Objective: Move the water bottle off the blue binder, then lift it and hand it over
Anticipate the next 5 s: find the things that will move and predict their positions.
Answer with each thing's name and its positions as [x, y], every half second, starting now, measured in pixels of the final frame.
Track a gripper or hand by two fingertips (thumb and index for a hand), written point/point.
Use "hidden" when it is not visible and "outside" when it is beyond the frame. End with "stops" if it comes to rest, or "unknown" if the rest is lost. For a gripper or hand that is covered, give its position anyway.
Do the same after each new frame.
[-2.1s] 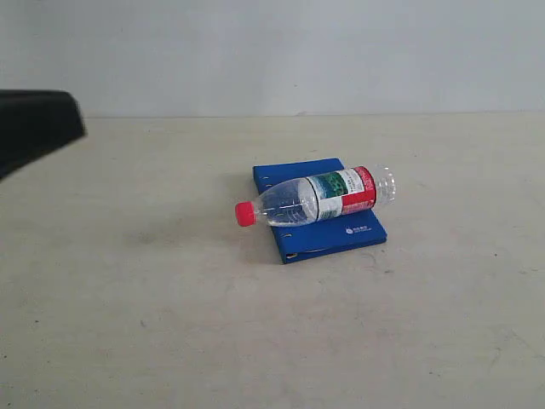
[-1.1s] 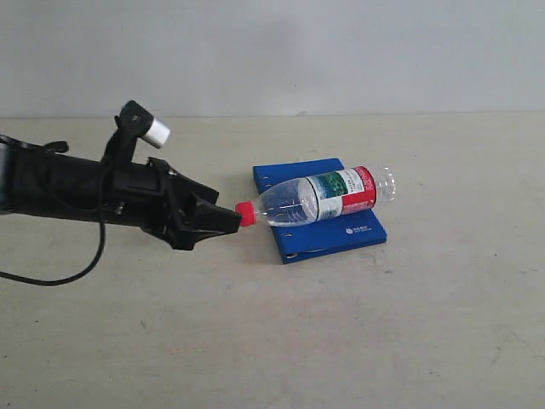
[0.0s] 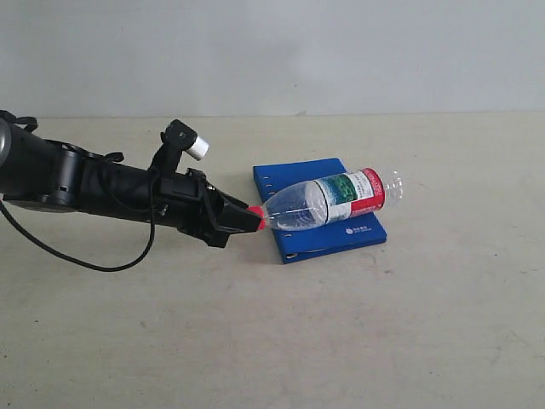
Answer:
clear water bottle with red cap: [328, 200] [309, 183] [292, 150] [284, 120] [282, 117] [282, 116] [282, 117] [282, 117] [282, 118] [282, 118] [282, 130]
robot's left gripper: [247, 211]/[259, 223] [238, 198]/[249, 209] [178, 106]/[185, 112] [185, 132]/[211, 151] [224, 75]/[245, 106] [214, 107]/[237, 133] [235, 124]/[253, 151] [236, 141]/[238, 144] [232, 56]/[252, 80] [242, 93]/[252, 99] [234, 131]/[236, 132]

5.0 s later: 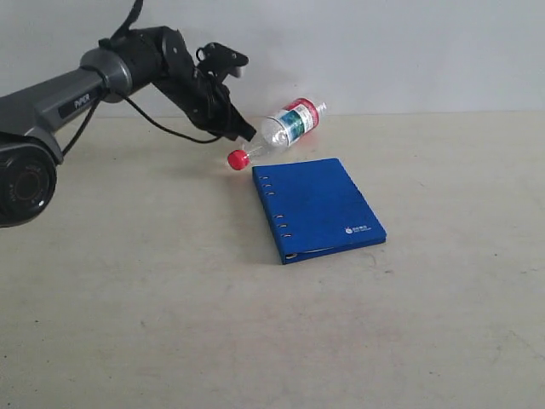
clear water bottle with red cap: [282, 130] [278, 129] [282, 130] [281, 130] [283, 130] [262, 116] [204, 77] [169, 75] [160, 79] [151, 83] [147, 85]
robot's left gripper: [234, 131]/[236, 132] [221, 136]/[238, 148] [224, 132]/[245, 145] [226, 162]/[245, 176] [237, 153]/[253, 162] [211, 148]/[225, 159] [163, 64]/[181, 77] [135, 56]/[138, 58] [129, 88]/[131, 90] [94, 2]/[97, 4] outside

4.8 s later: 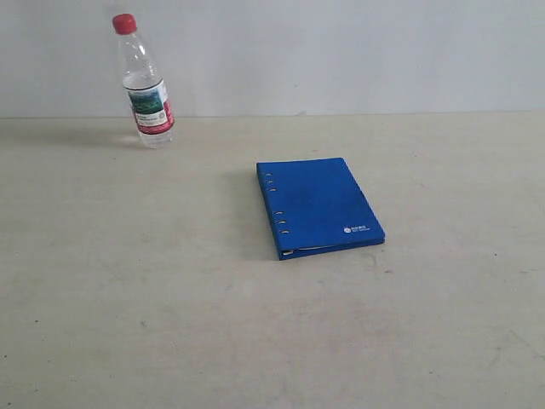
blue binder: [318, 207] [318, 207] [318, 207] [318, 207] [318, 207] [318, 207] [318, 207] [309, 206] [296, 203] stops
human hand: outside outside outside outside [142, 31]/[181, 40] [164, 27]/[196, 31] [168, 23]/[199, 26] [174, 19]/[205, 21] [183, 20]/[213, 21] [179, 9]/[209, 10] [176, 7]/[206, 8]
robot's left gripper: outside outside outside outside [246, 226]/[261, 230] [254, 207]/[289, 210] [240, 198]/[270, 193] [250, 198]/[279, 193] [250, 198]/[279, 193] [264, 197]/[292, 191] [248, 188]/[274, 180]
robot's right gripper: outside outside outside outside [378, 194]/[414, 203] [361, 178]/[399, 187] [347, 194]/[380, 204] [327, 187]/[350, 202] [320, 167]/[338, 186] [318, 181]/[336, 195] [313, 193]/[324, 206]

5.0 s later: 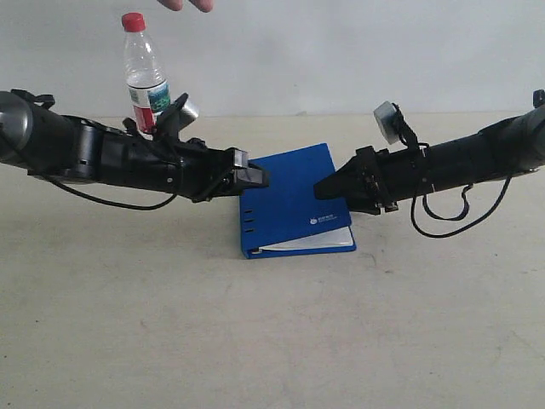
blue binder: [295, 204] [291, 196] [290, 187] [303, 174] [309, 172] [311, 173] [310, 169] [308, 172] [315, 172] [320, 170] [320, 173]
robot's left gripper: [244, 186]/[269, 178] [216, 180]/[242, 170] [237, 205]/[259, 191] [267, 165]/[280, 151] [274, 175]/[289, 163] [277, 173]/[282, 169] [270, 163]/[274, 160] [270, 162]/[273, 160] [278, 165]/[289, 156] [293, 152]/[304, 144] [291, 157]/[306, 141]
robot's right gripper: [313, 192]/[324, 205] [319, 197]/[320, 197] [314, 180]/[315, 180] [320, 181]/[321, 182] [320, 193]/[320, 193] [321, 194]/[321, 194] [303, 180]/[334, 193] [322, 179]/[347, 188] [343, 190]/[348, 192] stops

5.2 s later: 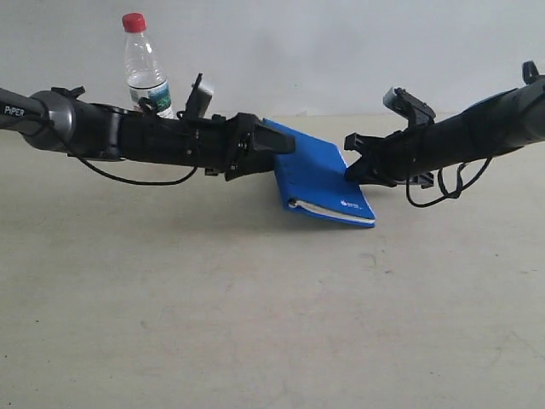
blue binder: [319, 176] [313, 192] [296, 199] [294, 216] [295, 216] [294, 216] [288, 216] [287, 213] [286, 203] [289, 197] [296, 191]
robot's left gripper: [283, 168]/[303, 150] [267, 201]/[297, 187] [260, 194]/[290, 181] [250, 194]/[275, 181] [248, 193]/[273, 180] [249, 193]/[274, 180] [249, 193]/[274, 180] [248, 192]/[273, 179] [245, 191]/[270, 180] [262, 173]/[283, 159] [267, 166]/[284, 151]
robot's right gripper: [343, 193]/[346, 194] [343, 194]/[343, 194] [317, 196]/[325, 200] [287, 211]/[292, 213] [404, 126]/[414, 129] [356, 198]/[380, 214] [329, 190]/[349, 210] [309, 193]/[321, 205] [313, 196]/[314, 196] [317, 191]/[318, 192] [323, 197]/[323, 197]

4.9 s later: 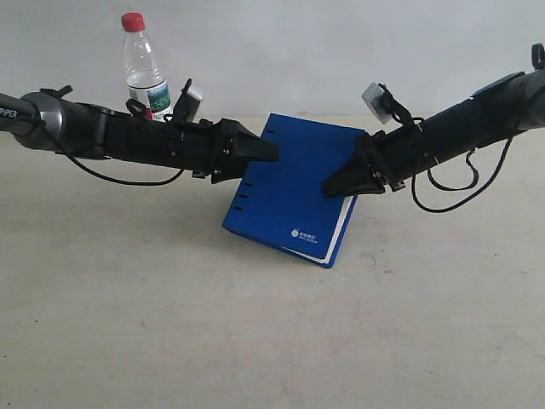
blue binder: [295, 189] [298, 198] [298, 195] [298, 191] [299, 198] [305, 202] [306, 202] [306, 201] [308, 199] stops
robot's left gripper: [267, 166]/[284, 151] [269, 179]/[288, 170] [277, 165]/[284, 162] [267, 168]/[273, 165] [266, 175]/[270, 173] [266, 182]/[270, 181] [266, 183]/[270, 181] [264, 186]/[267, 185] [268, 182]/[271, 180] stops
robot's right gripper: [322, 196]/[322, 196] [323, 197]/[323, 197] [327, 202]/[327, 203] [323, 202]/[328, 203] [340, 196]/[356, 194] [391, 153]/[412, 159] [379, 182]/[380, 183] [352, 190]/[352, 190] [388, 218]/[389, 218] [401, 184]/[413, 188] [372, 178]/[389, 187]

